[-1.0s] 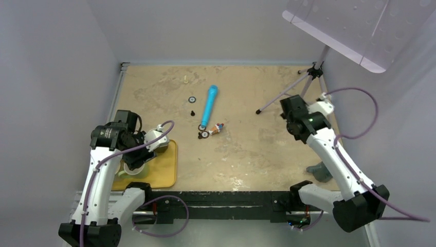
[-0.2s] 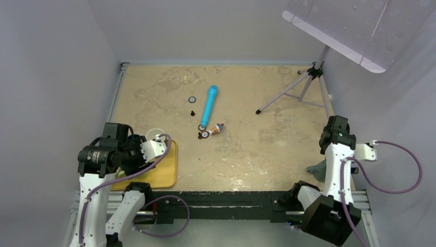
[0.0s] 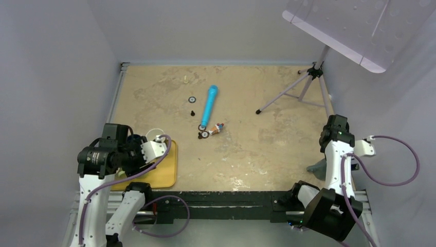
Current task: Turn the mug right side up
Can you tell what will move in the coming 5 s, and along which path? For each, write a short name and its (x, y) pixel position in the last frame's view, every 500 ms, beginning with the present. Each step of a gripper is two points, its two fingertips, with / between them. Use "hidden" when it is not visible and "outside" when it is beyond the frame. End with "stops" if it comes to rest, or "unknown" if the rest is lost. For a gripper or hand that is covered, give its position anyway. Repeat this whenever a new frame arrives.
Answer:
grey-blue mug: (320, 171) hidden hidden hidden (290, 127) (289, 127) (287, 128) (266, 129) (224, 119) (191, 120) (176, 124)
robot's left gripper: (138, 154)/(143, 170) (140, 153)/(145, 169) (141, 153)/(146, 169) (142, 153)/(147, 169) (142, 153)/(147, 168) (143, 151)/(147, 166) (143, 151)/(147, 166) (145, 143)/(152, 162) (157, 130)/(166, 154) (162, 121)/(173, 141) (169, 122)/(174, 131)
robot's right gripper: (334, 151)/(338, 171) (298, 134)/(312, 146) (272, 129)/(290, 135) (274, 125)/(289, 118) (288, 121)/(295, 111) (288, 117)/(291, 109) (294, 112)/(294, 112) (270, 113)/(270, 113) (233, 102)/(233, 102) (197, 96)/(197, 96) (181, 105)/(182, 105)

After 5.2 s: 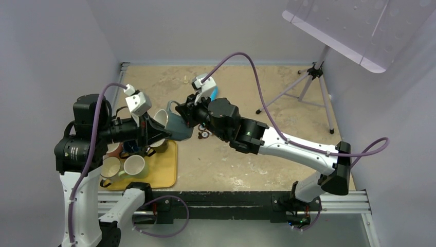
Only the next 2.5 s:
grey-blue mug: (173, 126) (158, 158) (157, 162) stops
robot's left gripper: (172, 131)/(172, 131) (157, 163)/(157, 163) (159, 168)/(159, 169) (162, 158)/(163, 174) (133, 113)/(156, 121) (131, 120)/(154, 123)
robot's right gripper: (177, 106)/(177, 105) (196, 108)/(220, 103) (208, 114)/(231, 111) (219, 112)/(242, 111) (280, 117)/(300, 126) (283, 119)/(303, 127)

